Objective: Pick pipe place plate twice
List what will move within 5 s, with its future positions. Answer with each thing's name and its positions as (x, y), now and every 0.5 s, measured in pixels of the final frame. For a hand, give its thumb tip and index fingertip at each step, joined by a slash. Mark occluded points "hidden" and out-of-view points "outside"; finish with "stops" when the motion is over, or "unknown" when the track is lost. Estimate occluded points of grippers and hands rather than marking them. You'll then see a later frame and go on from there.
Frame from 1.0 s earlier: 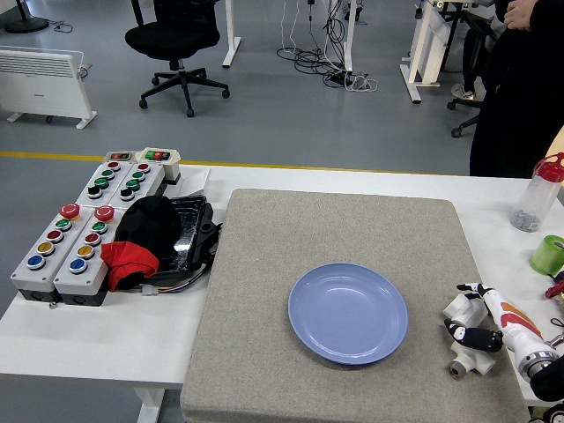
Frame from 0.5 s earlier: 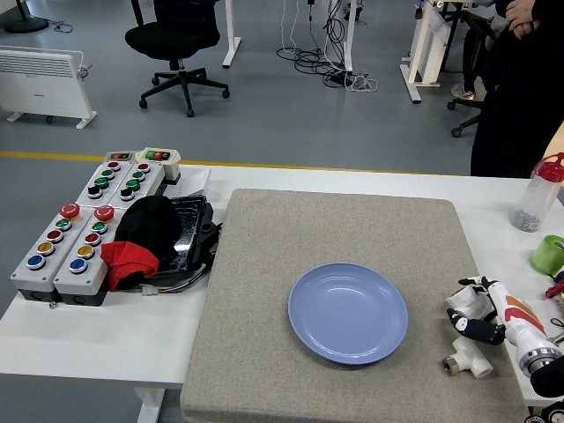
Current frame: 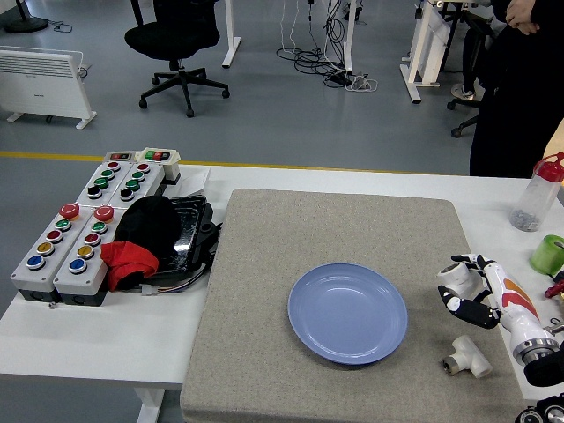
white plastic pipe tee: (461, 282) (377, 269) (318, 301) (318, 318) stops
white pipe tee with metal thread: (468, 357) (468, 357) (468, 357) hidden (468, 357) (468, 357) (468, 357) (468, 357) (468, 357) (466, 357) (464, 346)
right robot hand: (441, 289)/(453, 258) (361, 283)/(366, 247) (307, 321)/(301, 284) (311, 331)/(300, 284) (321, 311)/(318, 251) (390, 315)/(388, 253) (438, 348)/(431, 286) (457, 375)/(445, 318) (457, 375)/(444, 323) (458, 371)/(443, 342) (457, 360)/(441, 331)

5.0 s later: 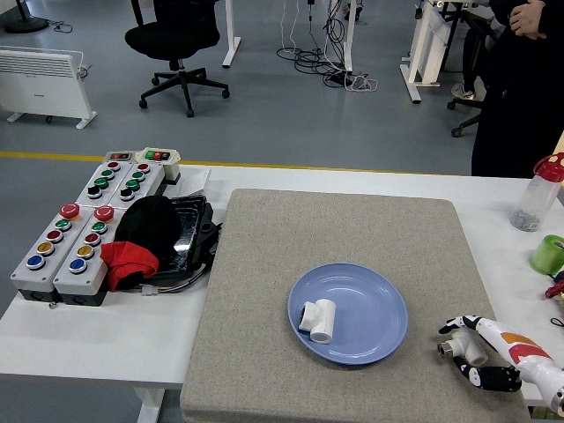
white pipe tee with metal thread: (464, 346) (417, 312) (372, 304) (365, 313) (360, 315) (368, 326) (371, 330) stops
right robot hand: (457, 360)/(441, 331) (412, 325)/(397, 299) (370, 317)/(352, 289) (369, 319)/(351, 280) (381, 302)/(366, 249) (404, 273)/(400, 213) (449, 222)/(465, 176) (501, 223)/(530, 188) (520, 234)/(555, 205) (520, 243)/(554, 214) (519, 246)/(553, 217)
human hand: (516, 9)/(510, 20) (514, 9)/(509, 20) (514, 9)/(509, 20) (514, 9)/(509, 20) (514, 9)/(509, 20) (515, 9)/(510, 20) (516, 9)/(511, 20) (517, 8)/(512, 20) (518, 7)/(512, 18) (518, 7)/(511, 19) (506, 21)/(500, 34)

